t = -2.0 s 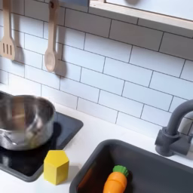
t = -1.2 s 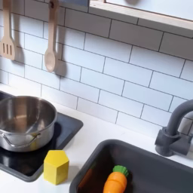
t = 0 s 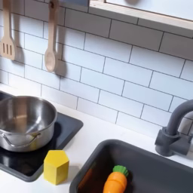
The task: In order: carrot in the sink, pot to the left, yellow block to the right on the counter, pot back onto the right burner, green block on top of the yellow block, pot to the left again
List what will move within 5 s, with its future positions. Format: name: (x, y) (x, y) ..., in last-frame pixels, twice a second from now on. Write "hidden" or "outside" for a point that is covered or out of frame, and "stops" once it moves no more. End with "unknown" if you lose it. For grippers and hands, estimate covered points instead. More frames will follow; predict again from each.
green block: hidden hidden hidden hidden hidden (2, 96) (14, 106) (29, 118) (41, 129) (47, 137) (49, 142)
gripper: outside outside outside outside outside outside (20, 102) (36, 116) (43, 133) (48, 143) (52, 146)

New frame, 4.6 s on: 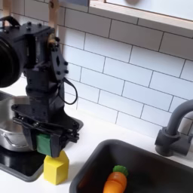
green block: (48, 139) (49, 143) (49, 146) (51, 148) (55, 148) (58, 148) stops
gripper: (49, 144) (52, 146) (51, 148) (49, 154) (51, 153) (58, 153) (58, 152) (57, 152) (56, 153) (58, 144) (55, 130)

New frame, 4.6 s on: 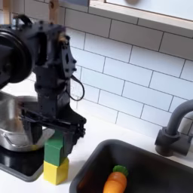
steel pot: (27, 124) (27, 124) (27, 124) (27, 124) (27, 124) (27, 124) (26, 124) (23, 125) (17, 125) (7, 122) (1, 120)
gripper: (57, 140) (54, 127) (46, 114) (29, 111) (26, 109) (22, 114) (17, 121) (14, 127) (7, 117) outside outside

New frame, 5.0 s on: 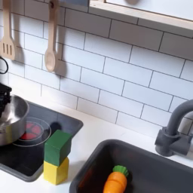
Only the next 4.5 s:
gripper: outside outside outside (15, 95) (17, 96) (21, 129) (19, 158) (14, 156) stops

